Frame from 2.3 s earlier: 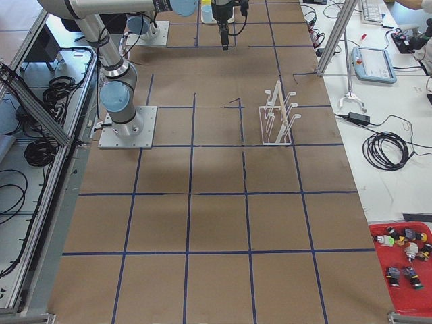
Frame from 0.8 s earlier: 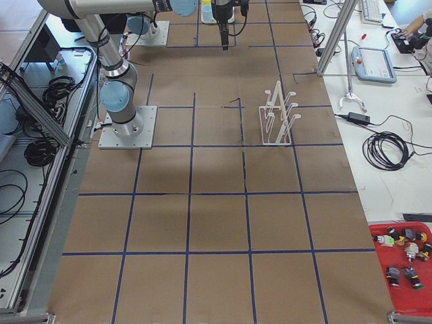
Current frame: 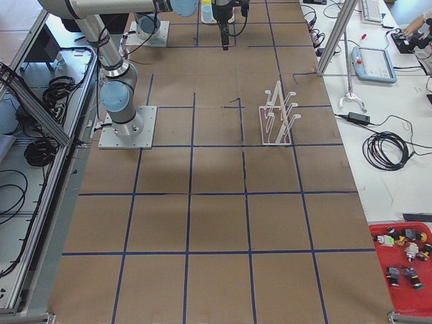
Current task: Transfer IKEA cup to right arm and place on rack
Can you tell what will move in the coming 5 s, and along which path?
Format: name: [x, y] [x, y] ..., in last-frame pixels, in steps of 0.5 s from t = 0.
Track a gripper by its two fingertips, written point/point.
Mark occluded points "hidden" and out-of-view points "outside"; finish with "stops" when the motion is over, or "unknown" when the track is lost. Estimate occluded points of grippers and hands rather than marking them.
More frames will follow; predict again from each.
robot's left gripper: outside outside [229, 1]/[230, 8] [227, 12]/[228, 19] [226, 12]/[227, 19] [228, 15]/[228, 17] [232, 8]/[232, 9] outside outside outside outside
robot's right gripper: [225, 36]/[226, 50] [225, 36]/[226, 50] [225, 36]/[226, 50] [225, 36]/[226, 50] [225, 36]/[226, 50] [225, 36]/[226, 50] [226, 37]/[227, 51] [234, 34]/[236, 49] [244, 29]/[247, 46] [250, 19]/[250, 38] [249, 13]/[244, 34]

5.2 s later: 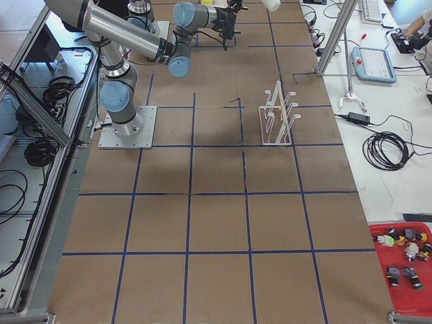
white cup: [271, 1] [260, 9] [250, 17] [244, 21] [243, 23] stops
robot's left gripper: outside [250, 12]/[250, 12] [240, 18]/[239, 18] stops
robot's right gripper: [247, 10]/[240, 31] [242, 14]/[234, 31] [242, 22]/[232, 38] [243, 23]/[232, 39] [246, 20]/[235, 36] [249, 18]/[238, 34] [251, 16]/[240, 32] [251, 17]/[240, 33] [251, 19]/[240, 34] [250, 20]/[242, 32] [250, 20]/[242, 31]

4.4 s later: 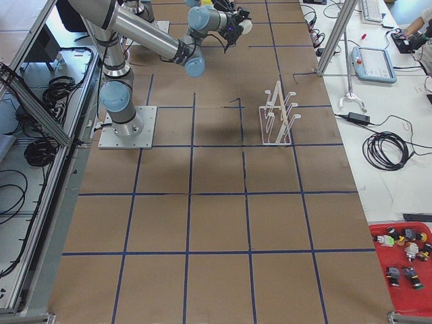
white cup: [244, 25] [244, 25] [246, 26] [252, 30] [259, 34] [270, 43] [286, 57] [300, 70] [305, 76] [300, 83] [295, 90]
robot's left gripper: [236, 20]/[236, 20] [237, 19]/[236, 19] [242, 17]/[233, 17] [245, 8]/[235, 8] [250, 4]/[246, 5] outside/[249, 1] outside outside outside outside outside
robot's right gripper: [250, 20]/[242, 32] [250, 20]/[242, 31] [250, 19]/[243, 31] [256, 19]/[248, 31] [266, 27]/[259, 41] [281, 38]/[278, 53] [294, 51]/[294, 64] [305, 63]/[307, 74] [310, 71]/[312, 82] [305, 78]/[307, 88] [302, 82]/[303, 92]

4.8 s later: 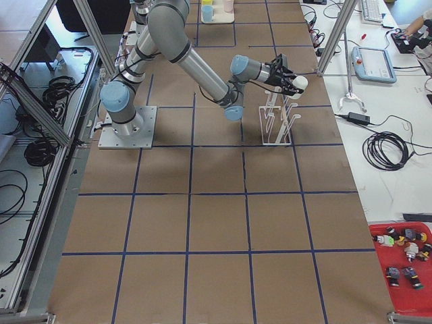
white cup: [297, 87] [293, 97] [291, 101] stops
light blue cup: [207, 14] [207, 14] [207, 14] [207, 14] hidden hidden hidden hidden hidden hidden [269, 5]
robot's left gripper: outside outside/[209, 1] [208, 6]/[208, 13] [207, 12]/[207, 19] [208, 13]/[207, 18] [209, 13]/[209, 13] outside/[219, 0] outside outside outside [265, 2]/[264, 2]
robot's right gripper: [302, 81]/[304, 92] [301, 81]/[303, 93] [302, 73]/[305, 87] [297, 46]/[301, 60] [273, 26]/[275, 42] [258, 13]/[260, 34] [257, 12]/[254, 35] [253, 14]/[248, 35] [251, 16]/[245, 36] [251, 19]/[245, 39] [250, 19]/[242, 37]

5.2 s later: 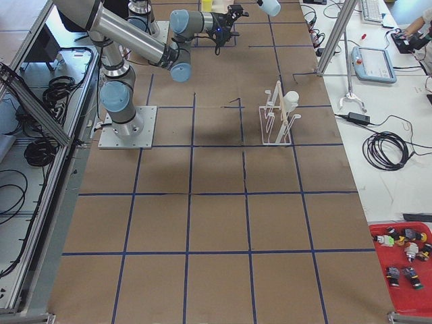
light blue cup: [269, 5] [264, 9] [259, 12] [254, 16] [255, 17] [255, 17] [256, 18] [257, 18] [257, 18] [257, 18] [262, 22]
robot's left gripper: [263, 6]/[263, 6] [252, 12]/[251, 12] [247, 16]/[247, 16] [247, 17]/[247, 17] [247, 16]/[246, 16] [247, 16]/[246, 16] [247, 16]/[246, 16] [247, 16]/[246, 16] [247, 16]/[246, 16] [249, 15]/[245, 15] [254, 10]/[241, 11]
robot's right gripper: [249, 17]/[240, 34] [249, 18]/[240, 35] [250, 19]/[240, 35] [253, 17]/[243, 34] [259, 15]/[249, 32] [264, 14]/[254, 31] [266, 12]/[256, 29] [266, 13]/[256, 29] [265, 15]/[258, 27] stops

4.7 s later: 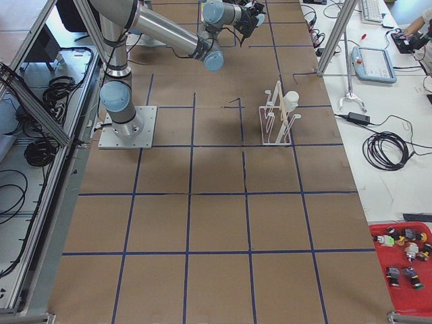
light blue cup: [257, 18] [264, 25] [271, 31] [281, 46] [292, 64] [303, 83] [314, 101] [307, 107] [301, 113] [298, 117] [294, 121]
robot's left gripper: [251, 13]/[243, 14] [254, 6]/[242, 7] outside outside/[259, 1] outside/[247, 4] outside stops
robot's right gripper: [265, 15]/[258, 26] [267, 15]/[260, 27] [277, 22]/[271, 35] [290, 39]/[288, 53] [301, 54]/[303, 66] [314, 75]/[318, 85] [323, 91]/[327, 102] [315, 101]/[318, 111] [309, 106]/[311, 116] [307, 102]/[311, 117] [310, 90]/[314, 105]

